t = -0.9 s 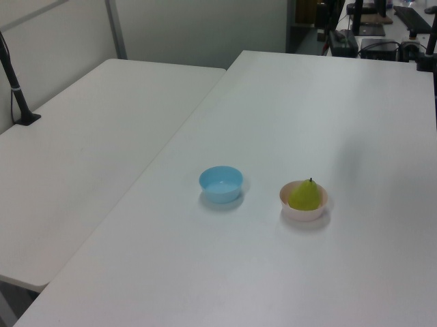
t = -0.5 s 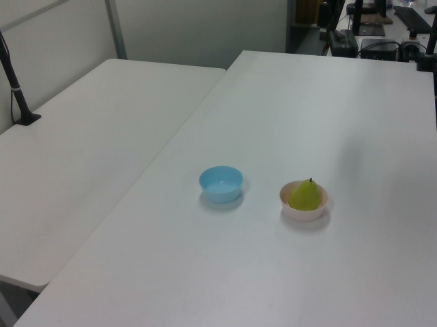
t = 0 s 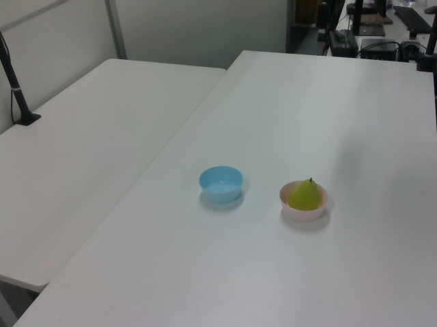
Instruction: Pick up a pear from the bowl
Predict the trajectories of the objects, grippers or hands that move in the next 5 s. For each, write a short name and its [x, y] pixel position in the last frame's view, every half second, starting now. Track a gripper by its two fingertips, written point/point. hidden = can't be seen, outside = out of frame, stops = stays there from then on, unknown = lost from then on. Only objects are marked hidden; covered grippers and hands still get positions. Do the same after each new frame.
green pear: [305, 197] [305, 197] [305, 197] [305, 197] [305, 197] [305, 197] [302, 189] [304, 141] [306, 114] [307, 133] [307, 140]
gripper: [331, 29]/[322, 41] [322, 42]/[316, 55] [308, 94]/[308, 110] [309, 141]/[315, 160] [305, 179]/[309, 201] [305, 190]/[308, 208] [303, 188]/[306, 203] [303, 132]/[303, 145] [312, 103]/[311, 113] [309, 130]/[308, 140] [305, 120]/[304, 136]

